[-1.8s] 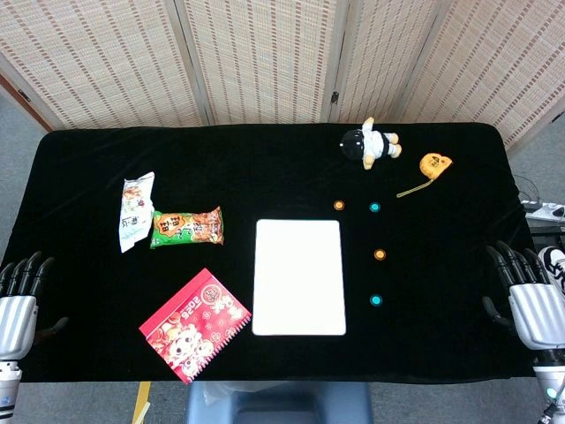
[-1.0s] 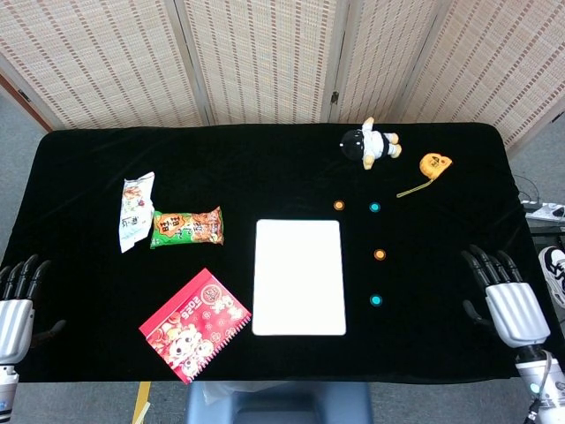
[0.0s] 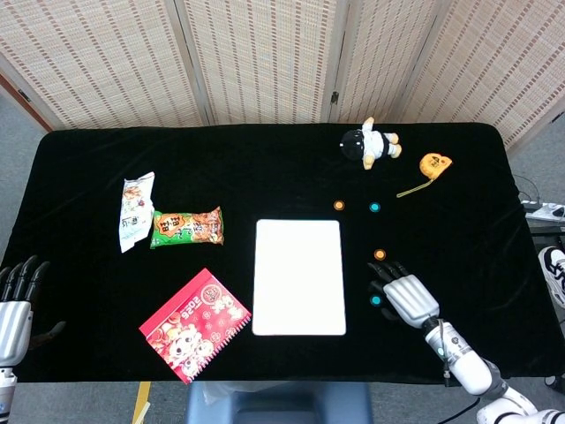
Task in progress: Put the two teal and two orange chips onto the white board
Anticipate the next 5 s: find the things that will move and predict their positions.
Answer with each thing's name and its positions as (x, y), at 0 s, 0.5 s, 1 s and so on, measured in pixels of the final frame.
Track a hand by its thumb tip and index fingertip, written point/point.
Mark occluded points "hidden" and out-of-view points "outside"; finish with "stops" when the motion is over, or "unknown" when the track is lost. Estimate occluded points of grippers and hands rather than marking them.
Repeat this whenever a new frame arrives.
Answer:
teal chip: (376, 300) (376, 300) (376, 300) (375, 300) (373, 300) (344, 293) (300, 295) (282, 299) stops
right robot hand: (382, 309)/(371, 285) (382, 309)/(371, 286) (381, 308)/(371, 286) (379, 306)/(371, 287) (378, 305)/(370, 288) (350, 300)/(340, 284) (311, 303)/(295, 284) (331, 277)/(314, 251) (371, 241)/(362, 211) (382, 225)/(377, 199) (379, 217)/(375, 198)

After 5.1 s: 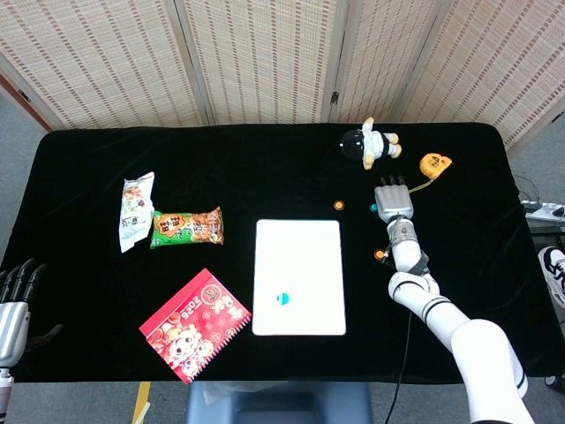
teal chip: (374, 208) (374, 208) (373, 208) (349, 223) (325, 270) (311, 295) (304, 299) stops
right robot hand: (379, 216)/(375, 198) (377, 215)/(374, 199) (376, 215)/(373, 201) (353, 231)/(345, 215) (330, 276)/(318, 262) (317, 300)/(301, 287) (308, 304)/(292, 291) (305, 305)/(285, 290) (332, 280)/(312, 257) (369, 263)/(353, 237) (384, 262)/(372, 239)

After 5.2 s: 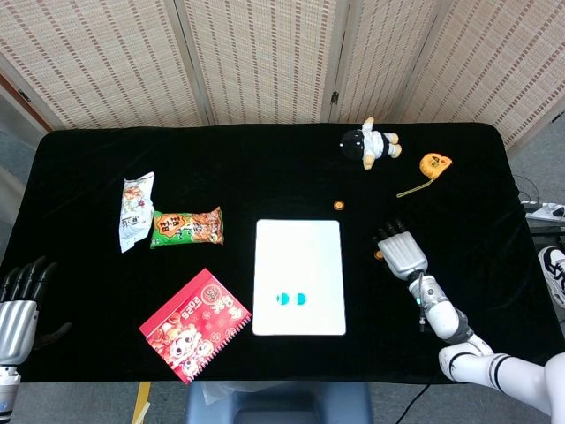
orange chip: (380, 254) (380, 254) (380, 254) (379, 254) (373, 253) (347, 253) (304, 259) (289, 256) (285, 256) stops
right robot hand: (384, 261)/(374, 241) (383, 261)/(375, 244) (382, 261)/(375, 245) (382, 261)/(375, 245) (376, 260)/(368, 244) (352, 260)/(341, 243) (308, 265)/(295, 248) (294, 262)/(280, 244) (303, 248)/(289, 227) (324, 229)/(310, 202) (340, 215)/(333, 193)

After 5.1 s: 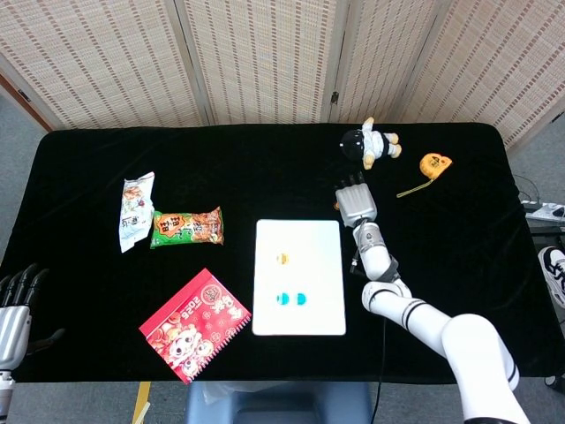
orange chip: (339, 205) hidden hidden hidden (349, 215) hidden hidden hidden hidden hidden (336, 222)
right robot hand: (343, 213)/(336, 192) (339, 213)/(332, 194) (340, 215)/(332, 196) (345, 218)/(337, 199) (350, 220)/(344, 203) (350, 221)/(344, 204) (350, 222)/(344, 205) (350, 223)/(344, 207) (350, 222)/(344, 206) (350, 221)/(344, 205) (345, 225)/(337, 209)

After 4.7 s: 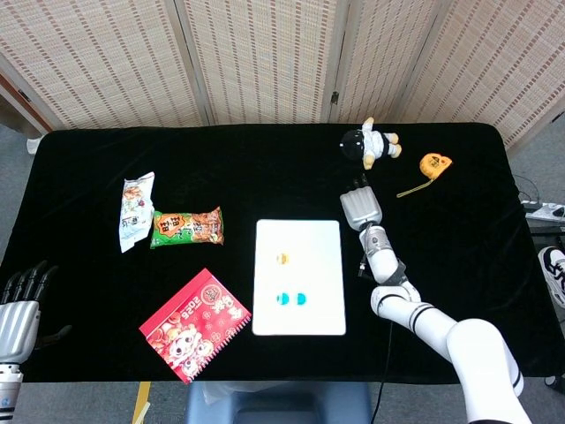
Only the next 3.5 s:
orange chip: hidden (336, 222) (309, 254) hidden hidden hidden (298, 259) (298, 259)
right robot hand: (350, 221)/(343, 205) (340, 228)/(331, 212) (313, 259)/(298, 243) (306, 262)/(291, 245) (302, 264)/(285, 246) (310, 257)/(291, 234) (360, 250)/(344, 213) (416, 257)/(405, 209)

